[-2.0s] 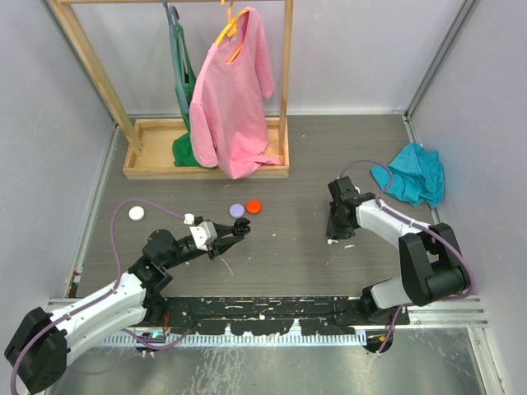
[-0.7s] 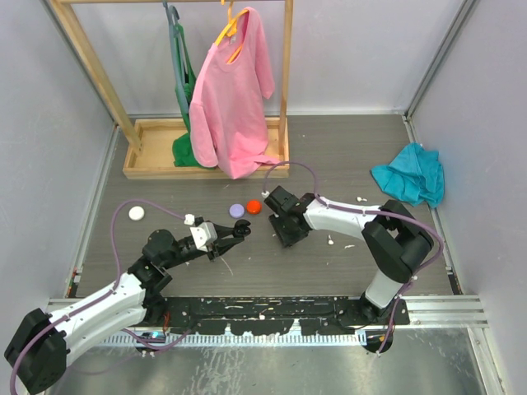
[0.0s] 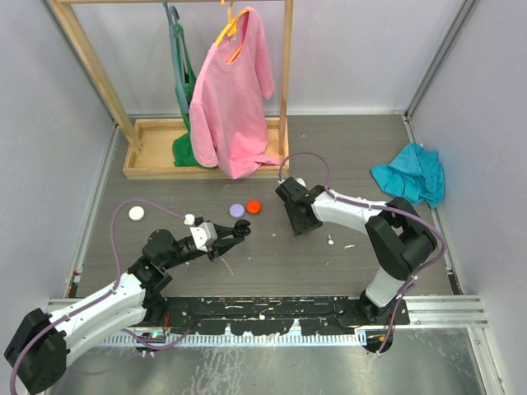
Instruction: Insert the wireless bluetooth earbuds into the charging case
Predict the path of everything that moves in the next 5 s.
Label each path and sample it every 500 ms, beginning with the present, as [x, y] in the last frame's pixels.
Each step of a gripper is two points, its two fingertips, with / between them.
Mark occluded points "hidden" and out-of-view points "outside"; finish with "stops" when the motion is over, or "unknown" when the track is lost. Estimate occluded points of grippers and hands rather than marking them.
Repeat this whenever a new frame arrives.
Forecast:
black charging case: [241, 227] [241, 227] [241, 227] [241, 227] [239, 225] [233, 222] [228, 219] stops
black earbud: hidden [301, 229] [300, 229] [299, 227] [293, 217] [274, 207] [251, 211] [236, 214] hidden hidden hidden
robot's left gripper: [241, 230]/[243, 236] [241, 230]/[243, 236] [240, 230]/[243, 236] [240, 230]/[243, 236] [238, 227]/[241, 233] [231, 222]/[234, 228] stops
robot's right gripper: [302, 232]/[311, 228] [297, 223]/[308, 221] [297, 226]/[305, 225] [298, 226]/[303, 226] [292, 212]/[297, 212] [272, 192]/[277, 191] [249, 200]/[253, 197] [233, 214]/[236, 209] [228, 214]/[231, 209] [229, 217]/[232, 212] [229, 220]/[232, 215]

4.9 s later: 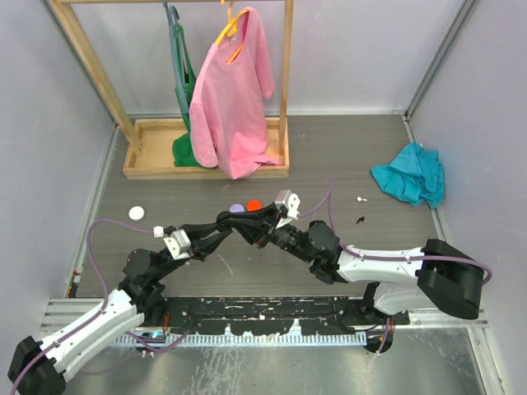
black charging case: [224, 221] [224, 221] [226, 222] [227, 222] [227, 223] [227, 223] [231, 227] [236, 232] stops
robot's left gripper: [227, 222]/[230, 227] [227, 222]/[230, 227] [228, 223]/[231, 228] [230, 224]/[233, 230] [230, 225]/[233, 230] [229, 224]/[232, 230] [232, 228]/[235, 234] [237, 234]/[239, 240] stops
robot's right gripper: [228, 219]/[231, 214] [230, 222]/[233, 217] [233, 220]/[235, 215] [231, 221]/[233, 216] [229, 223]/[232, 219] [227, 232]/[234, 219] [238, 252]/[242, 227] [240, 256]/[241, 230] [240, 259]/[239, 235] [238, 260]/[236, 238] [241, 261]/[240, 239]

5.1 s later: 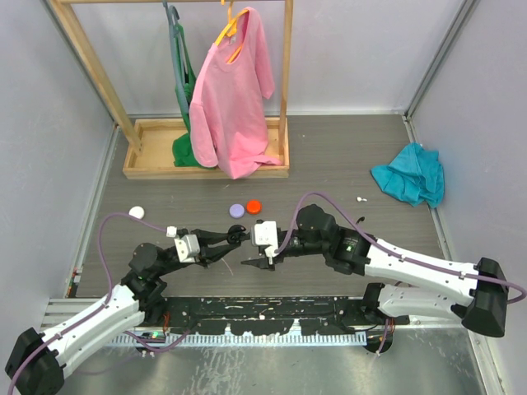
black charging case: [236, 234] [236, 234] [236, 231] [232, 223] stops
black earbud: [360, 220] [360, 220] [360, 220] [360, 220] hidden [360, 220] [360, 220] [359, 220] [349, 220] [325, 216] [301, 208]
robot's left gripper: [238, 235]/[240, 241] [238, 235]/[240, 241] [237, 233]/[239, 239] [233, 225]/[236, 231] stops
robot's right gripper: [241, 262]/[240, 240] [237, 265]/[235, 243] [233, 260]/[233, 237] [254, 223]/[267, 206] [300, 210]/[318, 205] [343, 209]/[359, 213] [358, 217]/[370, 222] [357, 215]/[365, 219] [353, 219]/[357, 221] [329, 215]/[333, 216] [301, 200]/[305, 200]

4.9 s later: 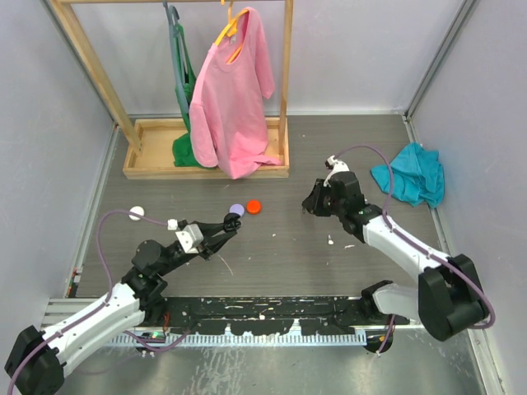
black charging case: [231, 221] [229, 219] [228, 220] [228, 220] [228, 221] [227, 221] [226, 222] [226, 222] [226, 222] [233, 227] [238, 232]
black earbud: [304, 209] [286, 201] [262, 205] [242, 215] [235, 216] hidden hidden hidden hidden hidden hidden
robot's left gripper: [232, 224]/[235, 229] [230, 222]/[233, 227] [229, 222]/[233, 227] [229, 222]/[233, 227] [229, 222]/[232, 228] [229, 223]/[233, 228] [228, 224]/[231, 229] [228, 224]/[231, 229] [228, 223]/[232, 229] [233, 228]/[236, 234] [240, 235]/[242, 240]
robot's right gripper: [305, 203]/[308, 203] [285, 195]/[288, 194] [262, 200]/[264, 197] [241, 212]/[243, 208] [233, 214]/[235, 210] [229, 218]/[231, 214] [231, 221]/[232, 217] [231, 225]/[234, 218] [242, 224]/[250, 206] [237, 232]/[246, 207] [241, 239]/[243, 213]

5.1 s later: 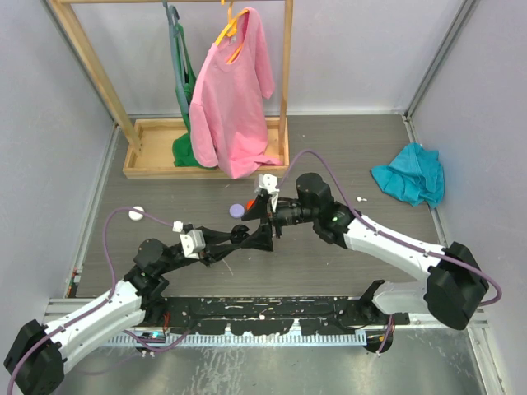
black charging case: [240, 233] [241, 231] [242, 227] [237, 217] [228, 212] [224, 213] stops
robot's left gripper: [240, 235]/[242, 241] [241, 232]/[243, 237] [241, 229]/[243, 235] [235, 212]/[239, 215] [220, 220]/[225, 219] [223, 220]/[229, 218] [220, 219]/[235, 210] [192, 228]/[213, 217] [142, 231]/[165, 212] [130, 227]/[147, 205] [133, 225]/[143, 206]
robot's right gripper: [241, 244]/[242, 219] [244, 251]/[241, 227] [248, 246]/[248, 219] [261, 222]/[278, 202] [287, 208]/[312, 198] [295, 202]/[322, 197] [296, 202]/[323, 196] stops

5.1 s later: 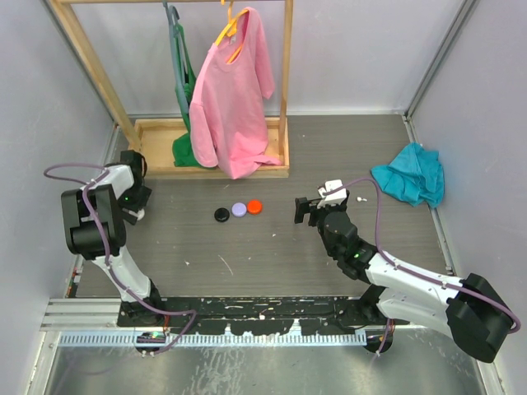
white charging case: [137, 213] [139, 216] [158, 225] hidden hidden hidden [254, 227] [254, 227] [254, 225] [259, 216] [259, 221]
robot's left gripper: [132, 224]/[141, 206] [134, 222]/[140, 210] [150, 231]/[159, 221] [187, 229]/[200, 224] [223, 219]/[236, 224] [239, 219]/[249, 230] [252, 217]/[260, 231] [254, 217]/[261, 231] [252, 215]/[260, 232] [246, 215]/[257, 236] [243, 213]/[252, 234]
robot's right gripper: [297, 199]/[325, 194] [297, 199]/[325, 194] [294, 205]/[321, 199] [281, 210]/[307, 200] [269, 209]/[293, 196] [260, 209]/[281, 195] [254, 219]/[268, 209] [251, 224]/[259, 219] [252, 224]/[256, 221] [259, 215]/[262, 211] [261, 221]/[262, 215]

